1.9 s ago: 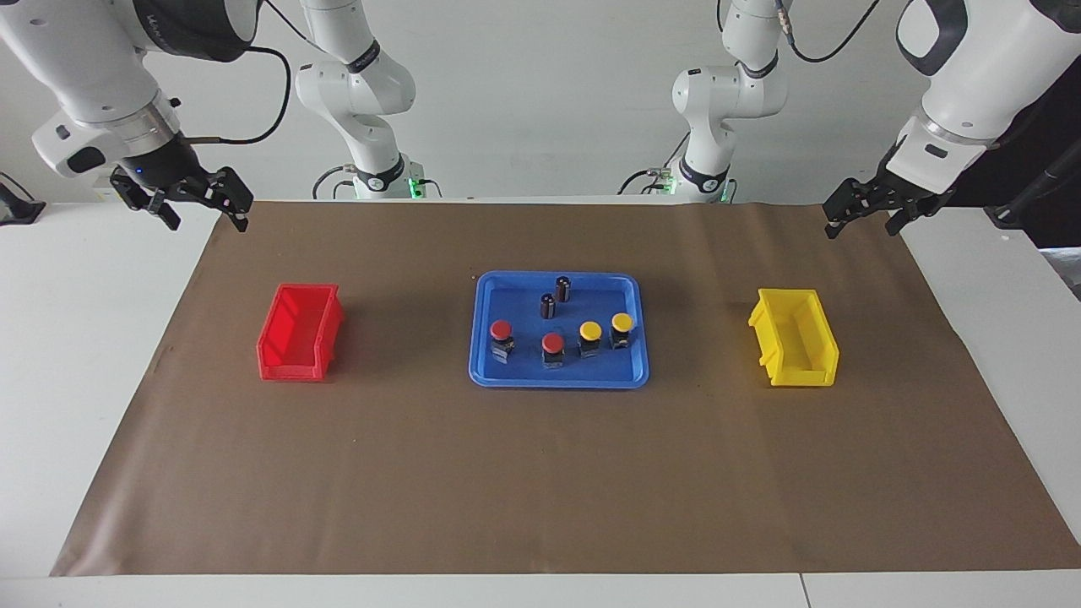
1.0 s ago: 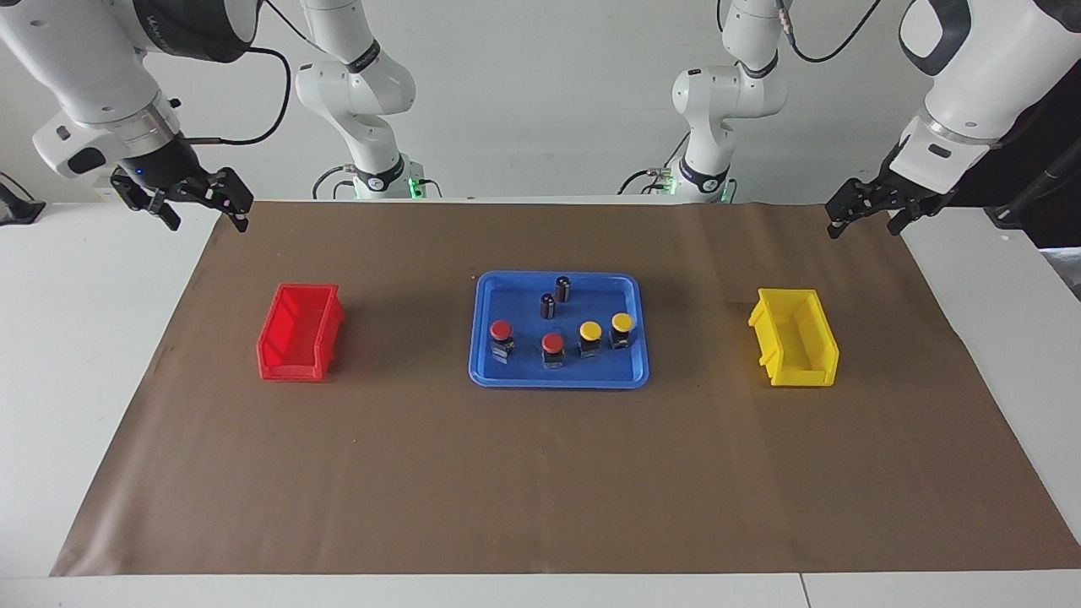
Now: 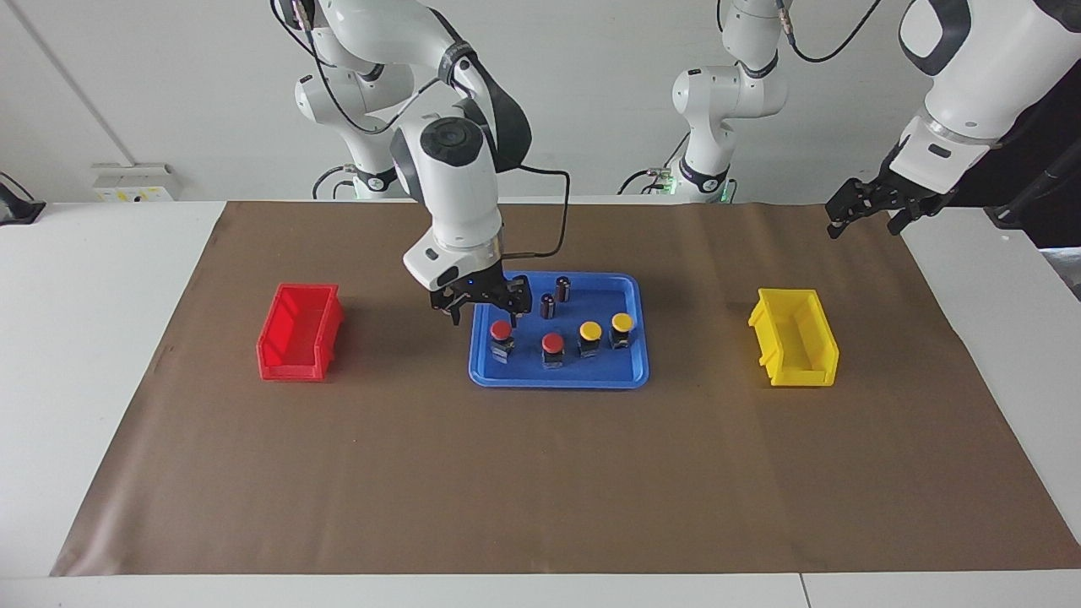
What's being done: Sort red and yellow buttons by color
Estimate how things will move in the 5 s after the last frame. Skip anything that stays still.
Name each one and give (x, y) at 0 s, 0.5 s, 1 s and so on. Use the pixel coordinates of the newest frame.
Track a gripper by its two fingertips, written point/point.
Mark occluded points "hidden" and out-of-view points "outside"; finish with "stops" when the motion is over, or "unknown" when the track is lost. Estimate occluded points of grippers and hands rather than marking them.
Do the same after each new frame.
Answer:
red push button: (502, 339) (502, 339) (502, 339) (502, 339) (484, 336) (391, 320) (299, 304) (302, 309) stops
robot's left gripper: (836, 234)/(892, 230) (836, 234)/(892, 230) (836, 234)/(892, 230) (836, 234)/(892, 230) (836, 234)/(892, 230) (792, 260)/(846, 254) (621, 305)/(667, 299) (606, 321)/(644, 316) (607, 324)/(642, 319) (609, 327)/(640, 322) (614, 327)/(633, 324)
robot's right gripper: (457, 321)/(510, 323) (474, 335)/(516, 337) (480, 338)/(517, 339) (486, 335)/(518, 335) (490, 336)/(510, 336) (359, 303)/(383, 302) (282, 301)/(306, 297) (286, 305)/(309, 301) (287, 306)/(308, 302) (296, 313)/(316, 308) (294, 311)/(316, 307)

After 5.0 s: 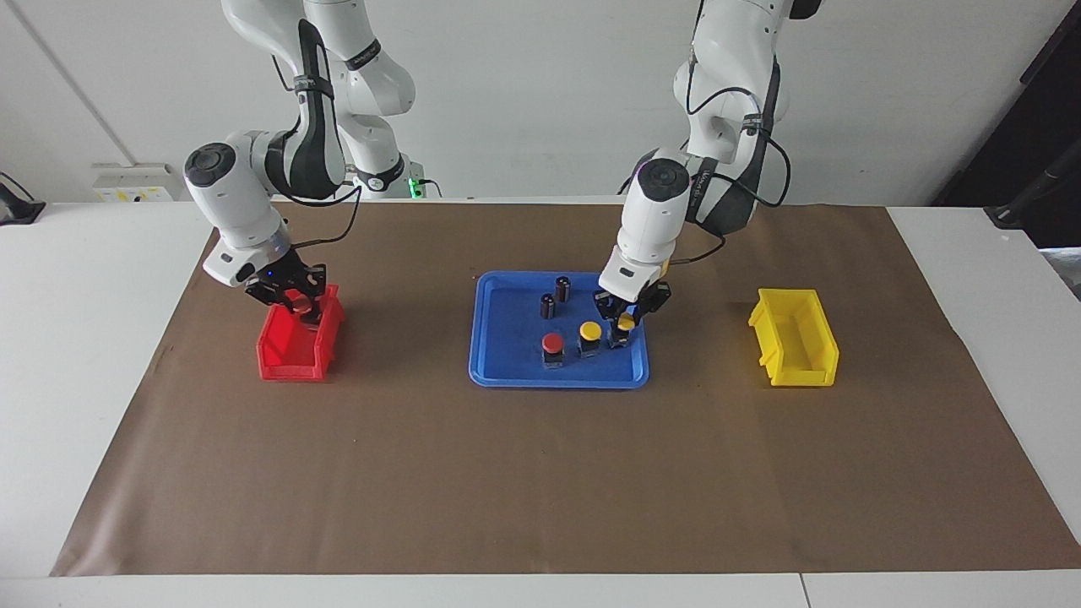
red push button: (552, 350) (552, 350) (552, 350) (552, 350) (552, 350) (552, 350) (552, 350) (536, 348) (486, 345) (322, 313) (289, 325)
yellow push button: (622, 331) (704, 296) (770, 306) (798, 317) (795, 322) stops
robot's left gripper: (614, 327)/(633, 324) (701, 292)/(722, 291) (805, 295)/(827, 295) (798, 313)/(818, 313) (789, 319)/(808, 319) (788, 314)/(817, 314) (824, 244)/(878, 246) (849, 191)/(908, 193) (794, 220)/(849, 217) (608, 321)/(654, 312) (565, 335)/(608, 323)
robot's right gripper: (294, 311)/(316, 307) (272, 305)/(316, 296) (354, 309)/(409, 306) (516, 340)/(567, 342) (528, 346)/(573, 347) (527, 346)/(568, 346) (529, 346)/(567, 346) (538, 350)/(561, 349) (463, 342)/(486, 342) (280, 303)/(305, 299) (267, 322)/(291, 317)

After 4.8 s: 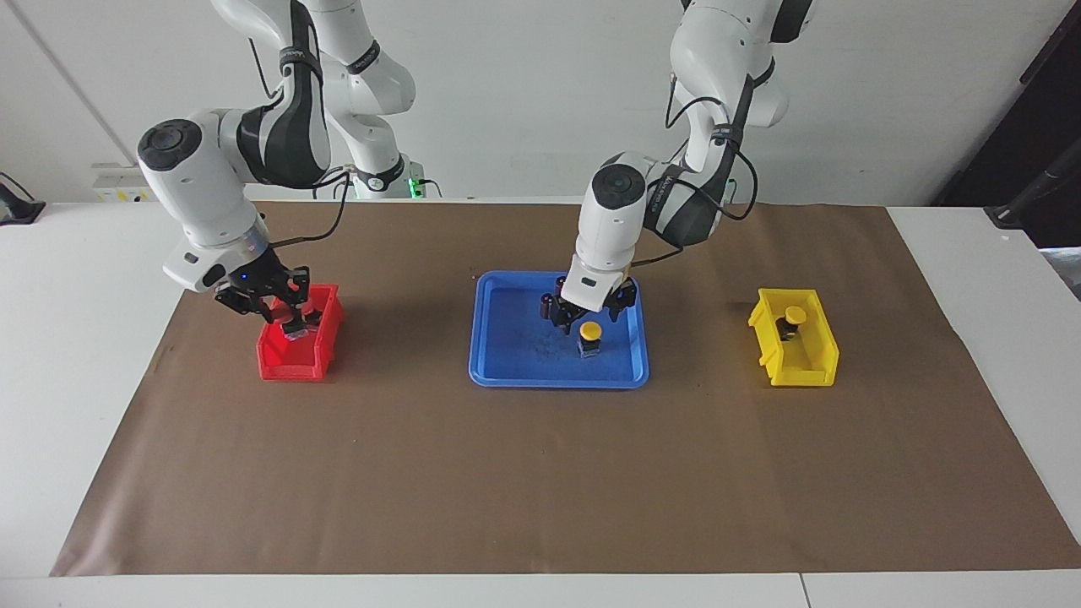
yellow push button: (589, 338) (589, 338) (589, 338) (593, 339) (741, 324) (803, 338) (807, 344) (803, 351) stops
robot's left gripper: (567, 332)/(610, 320) (569, 337)/(608, 326) (576, 339)/(600, 331) (589, 337)/(607, 330) (735, 314)/(756, 311) (809, 330)/(830, 329) (806, 335)/(826, 334) (798, 346)/(817, 345) (799, 351)/(827, 348) (800, 343)/(840, 340) (828, 273)/(884, 274)
robot's right gripper: (272, 321)/(296, 316) (270, 328)/(293, 324) (281, 335)/(303, 331) (268, 330)/(313, 321) (244, 282)/(302, 274) (186, 210)/(250, 210) (180, 222)/(242, 223) (186, 218)/(249, 218) stops

